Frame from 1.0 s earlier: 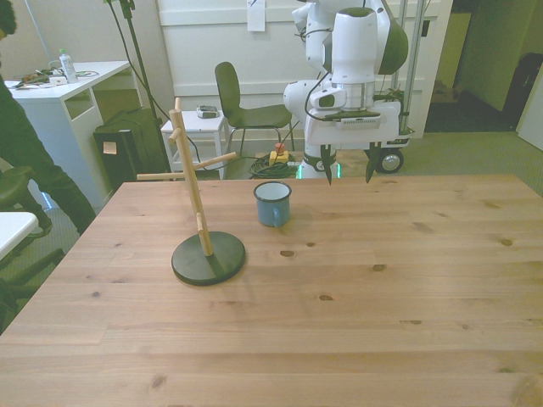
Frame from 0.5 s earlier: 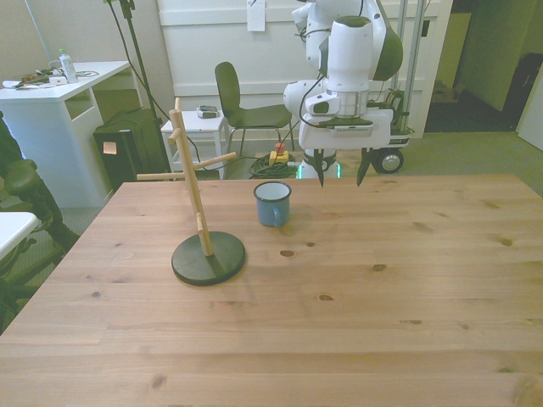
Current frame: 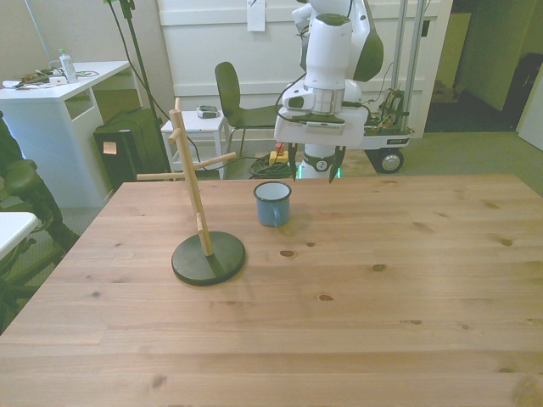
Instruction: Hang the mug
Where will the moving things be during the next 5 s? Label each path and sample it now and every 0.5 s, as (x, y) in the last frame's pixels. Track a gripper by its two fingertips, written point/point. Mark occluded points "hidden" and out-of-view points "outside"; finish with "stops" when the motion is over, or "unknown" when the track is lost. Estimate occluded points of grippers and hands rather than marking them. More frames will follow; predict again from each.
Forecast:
blue enamel mug: (272, 204) (272, 204) (276, 205) (279, 205) (282, 205) (283, 202) (275, 191) (253, 165) (250, 156) (244, 145) (241, 139)
robot gripper: (294, 181)/(330, 183) (281, 183)/(316, 187) (286, 192)/(322, 196) (291, 199)/(324, 204) (291, 203)/(310, 208) (295, 205)/(303, 207) (289, 195)/(292, 196) (268, 168)/(271, 170) (267, 160)/(271, 162) (260, 150)/(264, 152) (258, 144)/(262, 146)

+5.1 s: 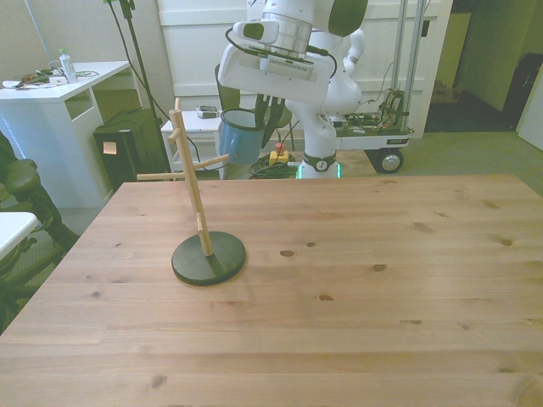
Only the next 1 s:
blue enamel mug: (241, 137) (231, 145) (227, 166)
robot gripper: (258, 142)/(261, 145) (247, 151)/(251, 153) (243, 157)/(249, 158)

